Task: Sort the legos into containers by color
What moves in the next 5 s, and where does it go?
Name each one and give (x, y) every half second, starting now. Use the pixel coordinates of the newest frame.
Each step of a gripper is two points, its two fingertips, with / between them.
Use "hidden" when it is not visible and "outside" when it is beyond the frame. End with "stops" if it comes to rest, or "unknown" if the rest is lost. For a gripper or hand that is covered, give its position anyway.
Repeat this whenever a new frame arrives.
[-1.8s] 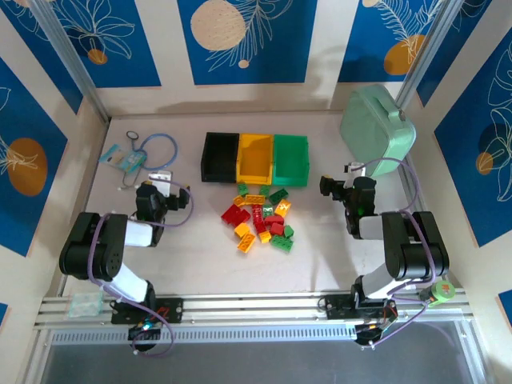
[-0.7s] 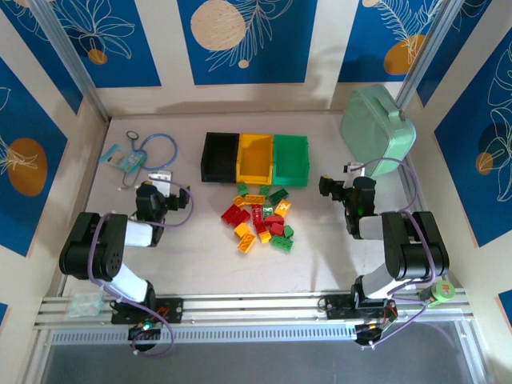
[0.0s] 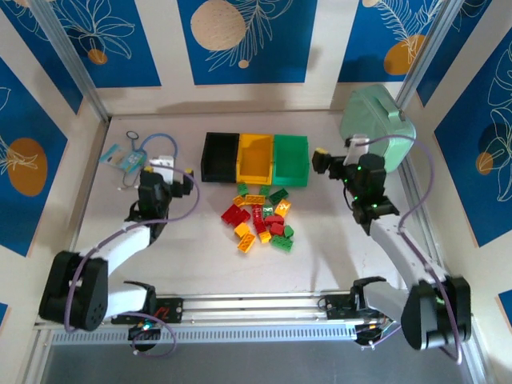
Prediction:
robot's left gripper: (155, 169)/(185, 171) (194, 182)/(219, 185) (213, 211)/(234, 216) (219, 219)/(238, 223) (230, 225)/(244, 228) (237, 224)/(251, 228) (236, 225)/(249, 229) (237, 227)/(250, 232) (237, 230)/(247, 233) (236, 224)/(246, 228) (242, 218)/(251, 222)
robot's right gripper: (321, 151)/(349, 151) (300, 181)/(325, 186) (296, 189)/(323, 197) (291, 196)/(318, 201) (289, 208)/(315, 212) (286, 206)/(311, 210) (286, 209)/(312, 214) (286, 208)/(311, 213) (287, 210)/(312, 215) stops

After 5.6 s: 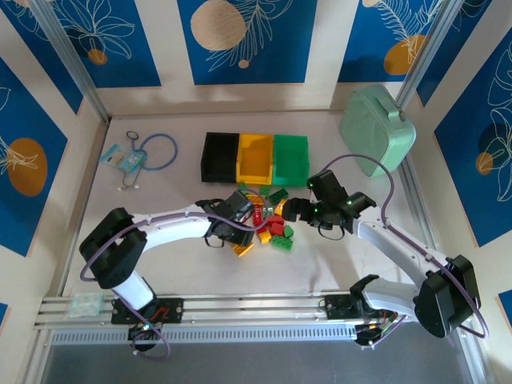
robot's left gripper: (230, 232)/(246, 238) (230, 232)/(244, 238) (232, 232)/(243, 235) (232, 233)/(242, 237) (238, 217)/(246, 219) (249, 156)/(256, 158) (240, 158)/(259, 162) (208, 202)/(228, 204) (193, 222)/(213, 221) (191, 224)/(211, 223) (187, 220)/(206, 219)
robot's right gripper: (288, 214)/(312, 219) (286, 215)/(311, 219) (284, 216)/(309, 221) (284, 216)/(308, 220) (285, 216)/(309, 220) (286, 215)/(309, 220) (284, 218)/(308, 221) (242, 250)/(267, 236) (232, 255)/(256, 239) (238, 255)/(256, 243) (235, 245)/(251, 236)

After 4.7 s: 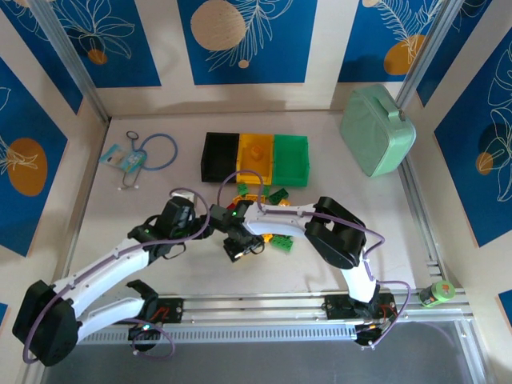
yellow long brick: (242, 249) hidden hidden (253, 163) stops
red long brick: (229, 213) (229, 213) (229, 213) (229, 213) (229, 213) (226, 213) (214, 214) (213, 215) (213, 215) (215, 205) (217, 187)
robot's left gripper: (190, 222)/(209, 221) (186, 222)/(206, 221) (189, 232)/(208, 232) (196, 233)/(216, 234) (213, 216)/(229, 217) (217, 209)/(230, 209) (199, 213)/(213, 212) (199, 212)/(223, 211) (204, 216)/(226, 213) (209, 211)/(226, 210) (210, 198)/(227, 197)
robot's right gripper: (239, 254)/(254, 244) (232, 215)/(249, 208) (240, 160)/(256, 156) (241, 162)/(265, 156) (254, 173)/(280, 168) (266, 191)/(291, 188) (264, 192)/(289, 190) (262, 195)/(287, 193) (262, 194)/(287, 192) (269, 196)/(294, 195) (270, 198)/(295, 197)

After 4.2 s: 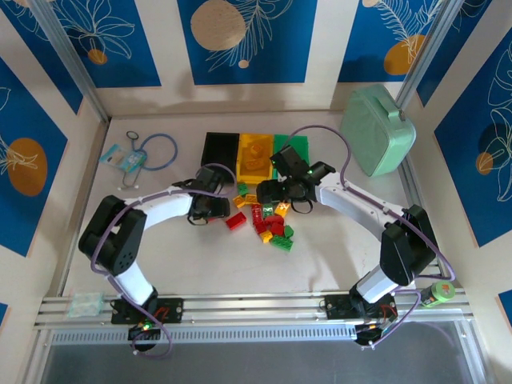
red long brick: (214, 215) (216, 197) (218, 180) (220, 166) stops
green long brick: (281, 242) (281, 242) (281, 242) (281, 242) (281, 242) (281, 242) hidden hidden (280, 246) (280, 246) (284, 213)
robot's left gripper: (206, 214)/(224, 212) (209, 211)/(226, 210) (210, 177)/(227, 176) (207, 160)/(232, 157) (201, 180)/(226, 179) (202, 205)/(225, 206) (203, 211)/(226, 211) stops
robot's right gripper: (265, 196)/(289, 194) (270, 198)/(295, 197) (272, 199)/(296, 198) (275, 203)/(300, 203) (279, 206)/(304, 206) (278, 235)/(300, 232) (275, 251)/(295, 246) (276, 253)/(296, 244) (273, 247)/(290, 238) (276, 249)/(284, 245) (278, 211)/(286, 209)

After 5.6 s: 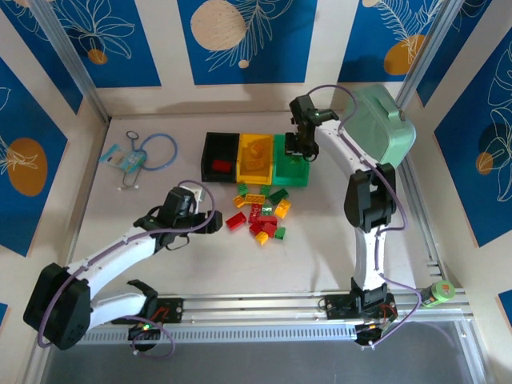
green long brick: (295, 155) (286, 166) (286, 166) (286, 166) (286, 166) (286, 166) (286, 166) (286, 166) (286, 168) stops
green square brick: (242, 189) (242, 189) hidden hidden hidden hidden hidden hidden hidden (282, 159) (282, 159)
robot's left gripper: (199, 218)/(219, 219) (208, 208)/(228, 208) (226, 188)/(245, 187) (236, 186)/(252, 187) (239, 191)/(248, 192) (248, 175)/(257, 176) (280, 157)/(289, 159) (289, 149)/(307, 154) (272, 155)/(291, 162) (244, 190)/(262, 197) (225, 211)/(242, 218)
robot's right gripper: (291, 154)/(299, 154) (277, 158)/(300, 156) (289, 184)/(313, 184) (300, 203)/(322, 205) (304, 202)/(325, 205) (307, 206)/(328, 210) (311, 210)/(331, 215) (313, 208)/(332, 213) (312, 209)/(332, 214) (306, 213)/(327, 217) (302, 216)/(323, 219)

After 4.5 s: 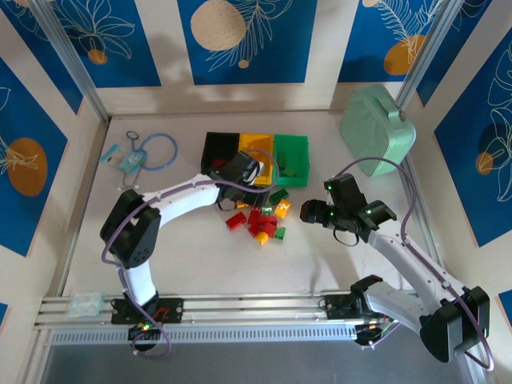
red long brick: (236, 221) hidden hidden hidden hidden hidden hidden (224, 154) (220, 154) stops
robot's left gripper: (244, 191)/(262, 197) (225, 211)/(242, 218) (226, 217)/(240, 223) (227, 218)/(238, 224) (230, 219)/(239, 224) (229, 219)/(236, 222) (218, 166)/(225, 167) (215, 147)/(230, 147) (205, 152)/(225, 152) (196, 183)/(215, 183) (193, 201)/(211, 201)
robot's right gripper: (306, 213)/(327, 217) (302, 216)/(323, 219) (300, 216)/(320, 219) (300, 216)/(320, 220) (302, 215)/(321, 219) (303, 216)/(323, 220) (303, 217)/(322, 221) (303, 218)/(322, 222) (297, 220)/(317, 223) (284, 207)/(305, 209) (277, 204)/(297, 207)

